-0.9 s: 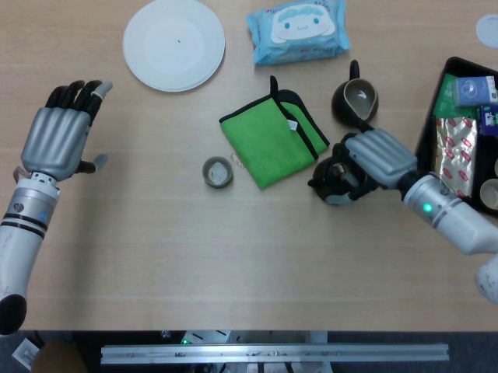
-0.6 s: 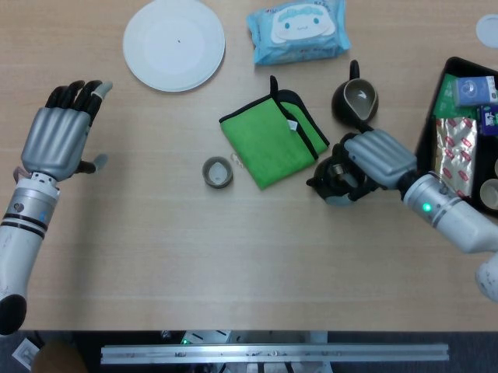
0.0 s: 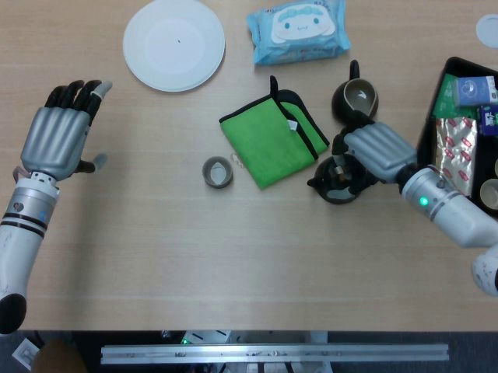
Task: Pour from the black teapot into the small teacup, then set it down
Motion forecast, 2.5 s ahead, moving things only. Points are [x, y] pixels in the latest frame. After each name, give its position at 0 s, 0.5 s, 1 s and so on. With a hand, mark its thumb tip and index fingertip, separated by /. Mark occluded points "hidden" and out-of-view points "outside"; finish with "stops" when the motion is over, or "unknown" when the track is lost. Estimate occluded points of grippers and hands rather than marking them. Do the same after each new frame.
left robot hand: [104, 156]/[110, 83] [102, 155]/[107, 82] [98, 151]/[98, 75] [79, 157]/[71, 80] [52, 177]/[35, 99] [44, 185]/[23, 109]
right robot hand: [328, 194]/[340, 165] [327, 186]/[324, 148] [374, 173]/[349, 121] [445, 171]/[433, 108] outside outside

